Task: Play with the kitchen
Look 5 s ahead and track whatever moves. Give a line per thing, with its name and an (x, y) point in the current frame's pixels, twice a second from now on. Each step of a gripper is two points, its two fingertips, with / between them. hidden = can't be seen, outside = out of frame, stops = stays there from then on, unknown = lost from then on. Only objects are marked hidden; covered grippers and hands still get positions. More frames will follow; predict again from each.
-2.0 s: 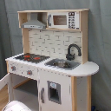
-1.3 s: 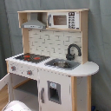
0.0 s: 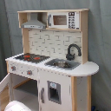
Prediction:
white oven door with window: (4, 97) (9, 98) (14, 98) (18, 97) (20, 96) (22, 94) (24, 93) stops
gripper: outside (5, 87)/(5, 97) (14, 85)/(15, 95) (20, 84)/(21, 94) (24, 85)/(25, 95) (28, 84)/(29, 94) (22, 82)/(23, 92) (16, 82)/(17, 92) (13, 80)/(15, 91) (13, 77)/(16, 88) (15, 75)/(19, 85)

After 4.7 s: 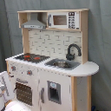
gripper: (14, 77)/(17, 87) (15, 75)/(20, 85) (16, 75)/(22, 84) (18, 73)/(23, 82) (21, 72)/(26, 81) (23, 71)/(29, 79) (25, 70)/(31, 77) (27, 69)/(33, 77) (30, 72)/(30, 72) stops

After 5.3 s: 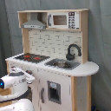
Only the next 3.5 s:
gripper: (30, 73)/(30, 73) (30, 73)/(30, 73) (30, 73)/(30, 73) (30, 73)/(30, 73) (30, 73)/(30, 73) (28, 72)/(32, 73) (24, 70)/(32, 71) (25, 69)/(33, 72)

